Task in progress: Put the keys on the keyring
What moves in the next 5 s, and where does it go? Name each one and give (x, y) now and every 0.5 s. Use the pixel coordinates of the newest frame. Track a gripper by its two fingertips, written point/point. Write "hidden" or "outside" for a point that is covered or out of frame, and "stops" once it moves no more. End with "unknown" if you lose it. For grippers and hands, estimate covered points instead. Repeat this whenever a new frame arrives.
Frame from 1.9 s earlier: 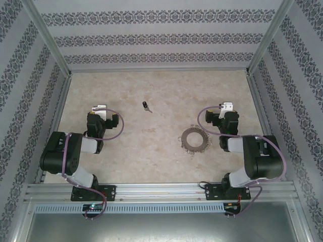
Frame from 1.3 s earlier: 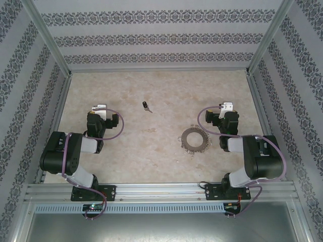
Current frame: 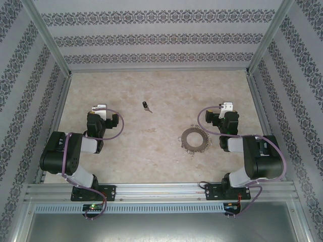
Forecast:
robot's left gripper: (97, 112)/(114, 112) (97, 112)/(114, 112) (99, 98)/(117, 99) (153, 116)/(167, 122) (167, 133)/(180, 139) (170, 133)/(181, 137) (174, 137)/(183, 140) (172, 140)/(181, 143) (171, 138)/(180, 142) (167, 137)/(175, 140) (164, 134)/(172, 138)
robot's right gripper: (210, 110)/(227, 111) (210, 108)/(227, 108) (211, 107)/(229, 109) (208, 122)/(223, 128) (206, 128)/(221, 134) (205, 126)/(220, 131) (205, 127)/(219, 131) (206, 130)/(217, 133) (205, 131)/(213, 133) stops

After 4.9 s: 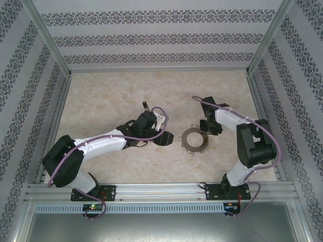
metal disc with keyrings: (195, 140) (195, 140) (195, 140) (195, 140) (196, 140) (194, 140) (188, 141) (176, 144) stops
robot's left gripper: (165, 135)/(173, 138) (163, 133)/(171, 136) (162, 133)/(170, 136) (161, 133)/(169, 136) (161, 132)/(169, 135) (159, 131)/(167, 134) (157, 129)/(165, 132) (154, 129)/(162, 132) (154, 133)/(163, 135) stops
robot's right gripper: (205, 133)/(211, 134) (205, 133)/(209, 134) (206, 136)/(210, 137) (206, 136)/(211, 137) (207, 136)/(212, 137) (207, 136)/(209, 137) (196, 133)/(196, 133) (182, 131)/(188, 130) (183, 135)/(189, 134) (184, 134)/(189, 134) (184, 132)/(188, 133)

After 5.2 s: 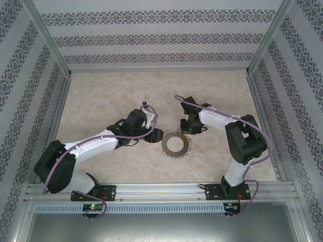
metal disc with keyrings: (176, 144) (176, 144) (176, 143) (176, 140) (175, 137) (172, 139) (168, 149) (163, 154) (160, 147) (158, 143) (160, 144)
robot's left gripper: (154, 132)/(163, 135) (154, 131)/(163, 134) (152, 129)/(161, 132) (144, 123)/(156, 130) (148, 120)/(157, 133) (154, 122)/(158, 136) (155, 129)/(156, 139) (156, 135)/(156, 142) (156, 136)/(157, 142) (158, 139)/(158, 141) (159, 139)/(159, 140)
robot's right gripper: (184, 133)/(187, 133) (184, 133)/(184, 133) (183, 130)/(183, 130) (179, 124)/(180, 124) (176, 125)/(176, 125) (170, 132)/(170, 132) (166, 141)/(166, 141) (162, 140)/(162, 140) (159, 140)/(159, 139) (159, 140)/(159, 139) (162, 142)/(162, 137)

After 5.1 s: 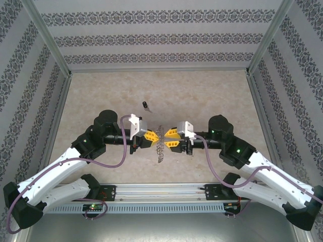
metal disc with keyrings: (160, 144) (159, 149) (158, 149) (157, 154) (155, 157) (154, 156) (158, 154) (158, 147) (157, 153) (157, 147) (158, 147)
robot's left gripper: (158, 139)/(159, 140) (156, 142)/(156, 143) (154, 144)/(154, 144) (154, 145)/(154, 145) (154, 145)/(154, 146) (154, 145)/(154, 146) (155, 143)/(155, 144) (156, 143)/(156, 143) (156, 143)/(156, 144) (155, 138)/(155, 145) (154, 136)/(154, 143)
robot's right gripper: (164, 144)/(165, 137) (169, 144)/(169, 138) (162, 146)/(163, 140) (158, 146)/(158, 140) (157, 147)/(158, 141) (157, 146)/(158, 141) (159, 146)/(159, 141) (159, 146)/(160, 141) (158, 144)/(158, 142) (159, 141)/(159, 141) (160, 141)/(160, 141)

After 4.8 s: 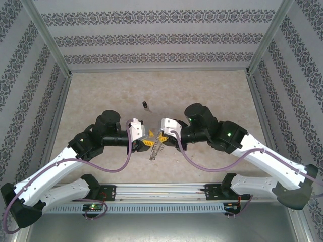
metal disc with keyrings: (157, 145) (158, 149) (159, 151) (158, 150) (156, 148) (155, 148) (155, 149) (157, 148) (157, 148) stops
robot's left gripper: (154, 136)/(155, 144) (154, 138)/(155, 143) (155, 140)/(156, 143) (156, 140)/(156, 142) (156, 141)/(156, 141) (157, 142)/(157, 143) (157, 140)/(157, 141) (156, 139)/(157, 142) stops
robot's right gripper: (160, 140)/(160, 139) (159, 142)/(159, 142) (157, 143)/(158, 142) (157, 142)/(157, 142) (157, 142)/(157, 142) (159, 147)/(159, 141) (157, 143)/(157, 140) (158, 142)/(158, 142) (159, 140)/(159, 140) (159, 141)/(159, 140) (157, 142)/(157, 142)

